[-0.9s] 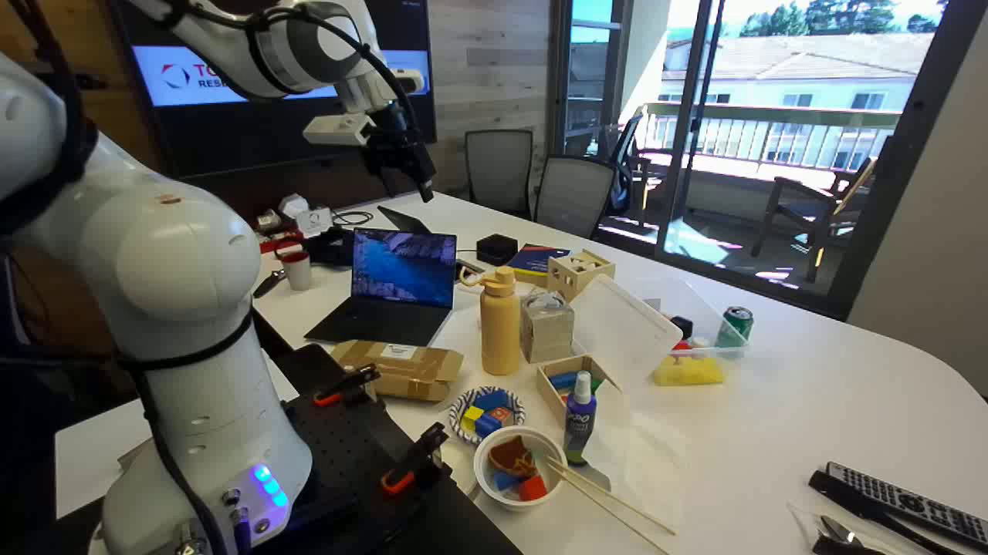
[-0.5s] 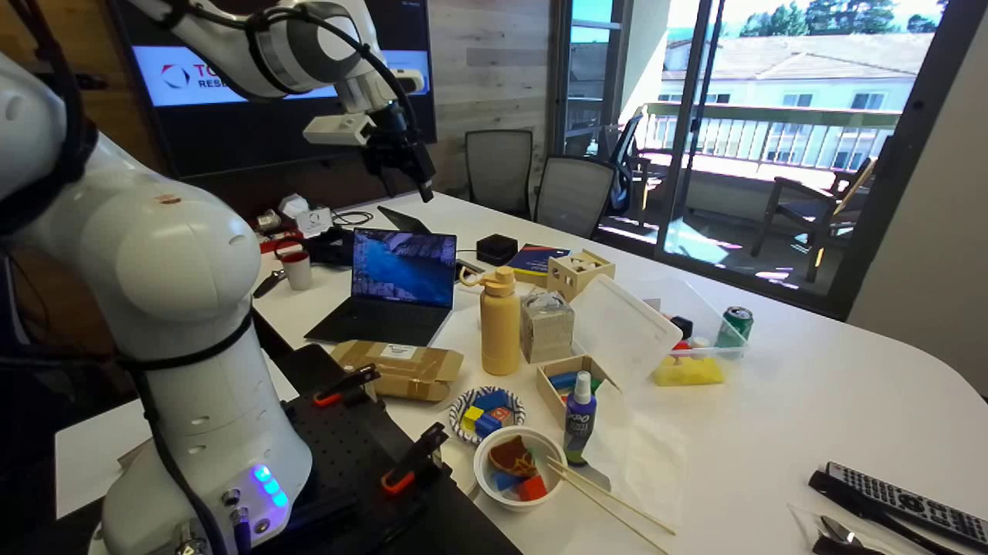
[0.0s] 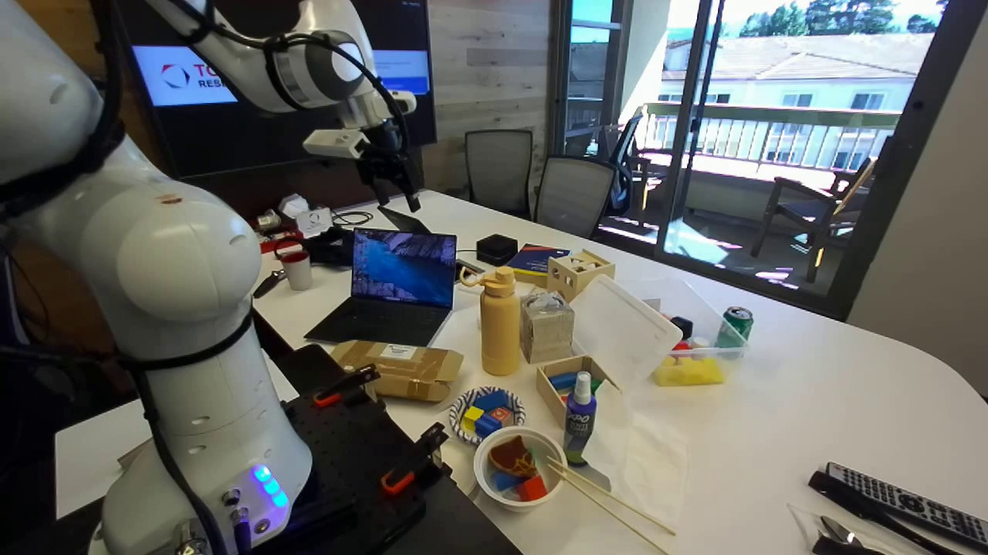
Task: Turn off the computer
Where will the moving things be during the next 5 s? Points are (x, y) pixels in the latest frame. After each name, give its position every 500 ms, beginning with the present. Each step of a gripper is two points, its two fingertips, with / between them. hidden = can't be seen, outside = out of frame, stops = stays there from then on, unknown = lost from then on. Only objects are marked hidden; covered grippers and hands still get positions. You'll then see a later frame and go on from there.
gripper: (417, 208)/(388, 202) (417, 231)/(395, 227) (419, 263)/(415, 262) (418, 286)/(418, 286) (426, 294)/(425, 294) (432, 300)/(432, 300) (435, 305)/(435, 305) stops

